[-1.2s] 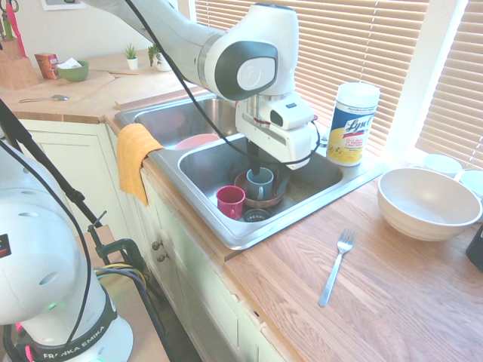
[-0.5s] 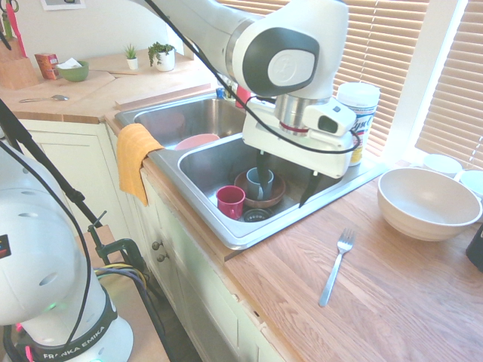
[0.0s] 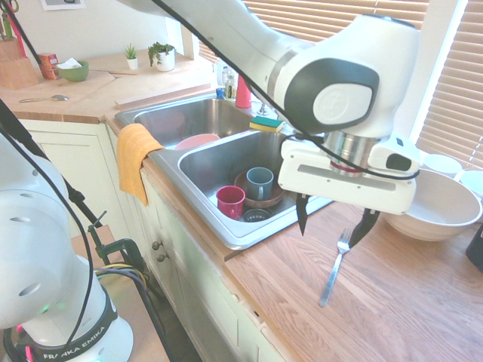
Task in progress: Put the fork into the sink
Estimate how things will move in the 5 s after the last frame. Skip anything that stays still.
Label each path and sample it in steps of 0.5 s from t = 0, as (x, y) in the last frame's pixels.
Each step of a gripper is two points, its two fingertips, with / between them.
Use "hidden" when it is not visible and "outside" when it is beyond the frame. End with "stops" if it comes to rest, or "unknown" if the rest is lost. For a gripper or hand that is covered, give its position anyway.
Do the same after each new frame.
silver fork: (337, 266) (337, 266) (337, 266) (338, 260) (339, 253) (340, 246) (304, 191) (276, 181) (262, 193) (262, 205) (260, 210)
gripper: (350, 241)/(307, 230) (354, 257)/(313, 244) (352, 257)/(315, 243) (347, 256)/(323, 247) (339, 255)/(333, 253) (345, 239)/(345, 239) (320, 176)/(320, 176) (273, 170)/(273, 170) (269, 190)/(269, 190) (270, 203)/(270, 203) (269, 208)/(269, 208)

